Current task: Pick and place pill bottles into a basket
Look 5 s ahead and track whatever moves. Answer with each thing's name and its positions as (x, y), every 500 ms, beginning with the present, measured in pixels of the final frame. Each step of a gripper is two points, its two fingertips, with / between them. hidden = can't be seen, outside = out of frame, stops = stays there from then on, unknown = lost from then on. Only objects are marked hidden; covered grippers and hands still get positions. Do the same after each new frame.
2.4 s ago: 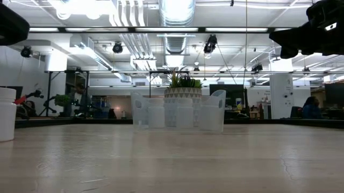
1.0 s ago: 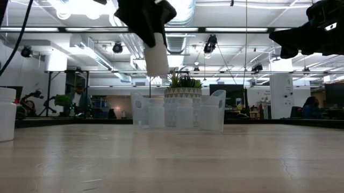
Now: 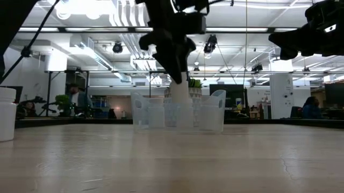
white pill bottle: (180, 91) (181, 101) (183, 111) (183, 113) (189, 112) (188, 113) stops
robot's left gripper: (183, 80)/(179, 81) (188, 90)/(185, 92) (187, 100)/(182, 103) (189, 103)/(184, 105) (194, 101)/(190, 103) (194, 102)/(190, 103) (194, 102)/(190, 103) (195, 101)/(190, 104) (193, 81)/(187, 82) (151, 71)/(138, 67) (95, 80)/(68, 77)

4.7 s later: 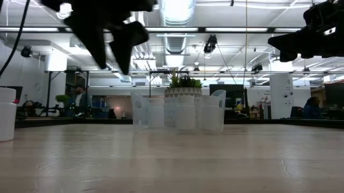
white pill bottle: (2, 115) (2, 115) (2, 115) (2, 115) (2, 115) (2, 115) (6, 113) (35, 101) (64, 90) (110, 80) (151, 73)
robot's left gripper: (131, 72)/(113, 68) (88, 82)/(63, 79) (58, 89)/(27, 84) (35, 85)/outside (30, 88)/outside (27, 95)/outside (27, 98)/outside (17, 98)/outside (70, 76)/(52, 74) (131, 66)/(118, 68) (158, 58)/(148, 60)

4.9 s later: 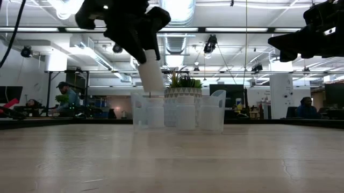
white pill bottle: (150, 71) (153, 85) (153, 102) (152, 110) (152, 112) stops
robot's left gripper: (157, 59)/(147, 61) (160, 69)/(153, 72) (157, 90)/(150, 92) (156, 98)/(148, 99) (157, 103)/(150, 104) (160, 103)/(151, 104) (169, 85)/(161, 86) (169, 58)/(164, 57) (141, 52)/(136, 52) (102, 6)/(97, 3) (92, 10)/(89, 7)

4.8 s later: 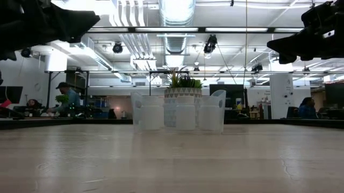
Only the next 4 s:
robot's left gripper: (97, 15)/(94, 11) (83, 8)/(79, 4) (82, 16)/(75, 12) (88, 48)/(82, 48) (84, 52)/(83, 52) (83, 51)/(83, 51) (84, 56)/(84, 56) (85, 61)/(85, 61) (85, 65)/(85, 65)

